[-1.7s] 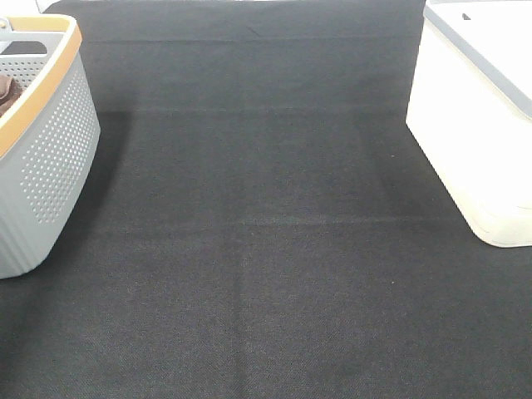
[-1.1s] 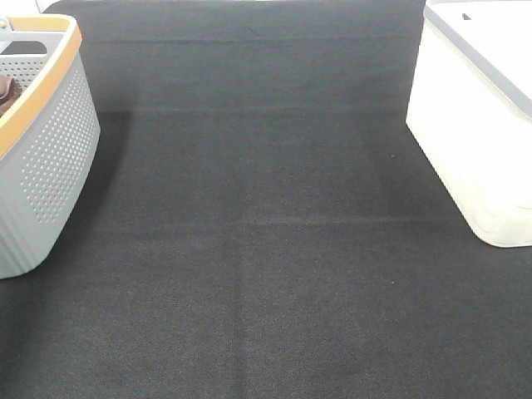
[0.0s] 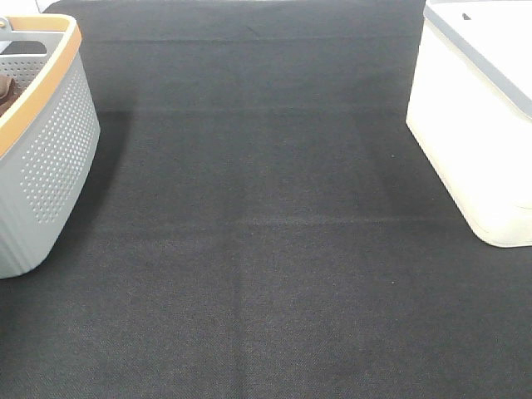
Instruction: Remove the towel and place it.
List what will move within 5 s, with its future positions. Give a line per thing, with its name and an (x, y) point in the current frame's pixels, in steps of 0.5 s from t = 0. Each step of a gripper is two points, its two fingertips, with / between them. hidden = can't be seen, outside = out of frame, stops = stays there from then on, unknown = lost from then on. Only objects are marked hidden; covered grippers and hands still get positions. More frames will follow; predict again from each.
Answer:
brown towel: hidden hidden hidden hidden hidden hidden hidden hidden (76, 30) (176, 46) (269, 64)
left gripper: outside (0, 91)/(4, 90) (0, 99)/(7, 97) (0, 104)/(3, 102) outside outside outside outside outside outside outside

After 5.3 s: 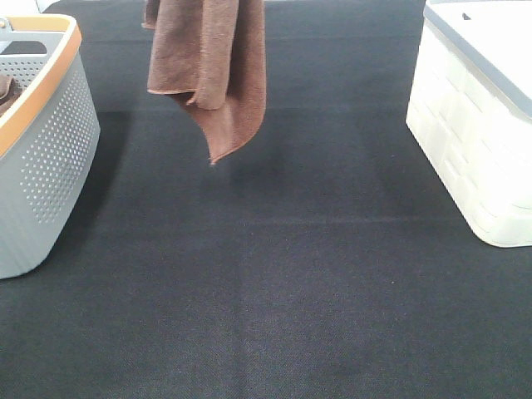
brown towel: (213, 63) (259, 81) (260, 82) (307, 97) (262, 81) (292, 88) (286, 86) (281, 87) (278, 91) (250, 80) (273, 85)
right gripper: outside outside (494, 138)/(499, 125) (379, 133)/(421, 93) (244, 129)/(290, 79) (225, 132)/(271, 82) (242, 113)/(282, 78) (245, 104)/(283, 76) (238, 101)/(276, 76) (201, 118)/(234, 90) (164, 127)/(195, 98)

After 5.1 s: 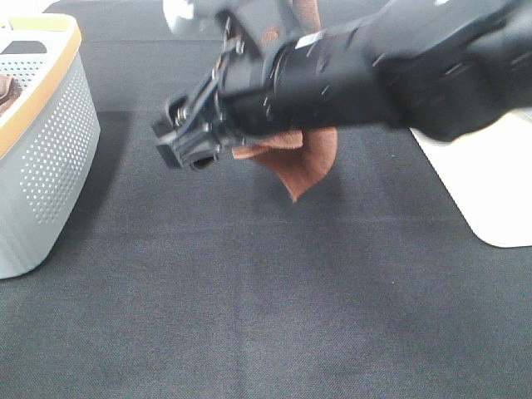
brown towel: (283, 88) (261, 87) (265, 85) (271, 85) (279, 85) (273, 83) (256, 83) (250, 86) (247, 82) (244, 67) (258, 62)
right gripper: (155, 128)/(186, 100) (179, 108)/(203, 85) (205, 102)/(229, 84) (239, 103)/(262, 87) (261, 103)/(279, 88) (273, 102)/(286, 90) (281, 98)/(289, 90) (281, 86)/(288, 80) (278, 71)/(285, 66) (271, 28)/(278, 23) outside

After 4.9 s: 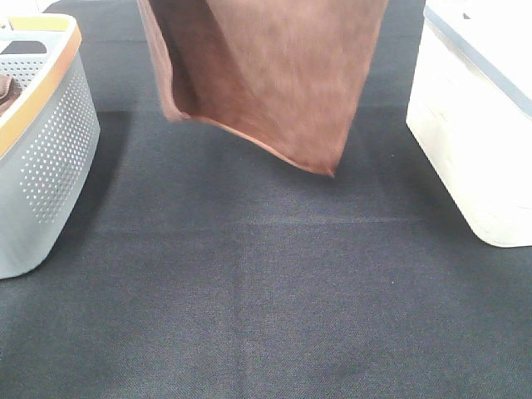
brown towel: (266, 67) (237, 53) (246, 93) (239, 133) (232, 172) (230, 213) (227, 235) (224, 249) stops
left gripper: outside outside (120, 53)/(126, 52) (108, 121)/(116, 120) (96, 189)/(105, 189) (81, 253)/(98, 254) (57, 252)/(98, 263) (29, 207)/(95, 231) (0, 133)/(30, 151) outside outside
right gripper: outside outside (343, 43)/(347, 39) (345, 122)/(350, 117) (348, 201)/(352, 196) (353, 267)/(358, 261) (349, 271)/(360, 260) (347, 235)/(367, 217) (422, 118)/(441, 105) outside (226, 185)/(236, 179)

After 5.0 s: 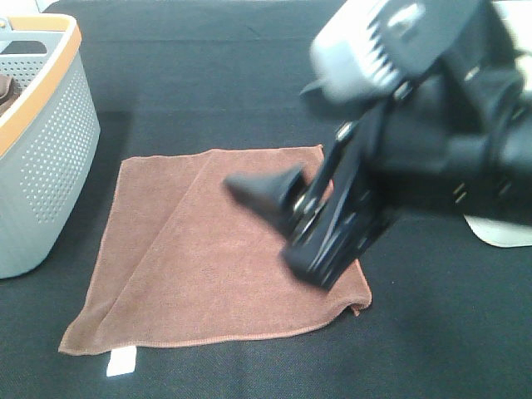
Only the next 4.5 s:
right gripper: (226, 185)/(236, 179) (292, 66)/(300, 52) (196, 175)/(208, 157) (96, 291)/(112, 270) outside outside outside outside outside outside

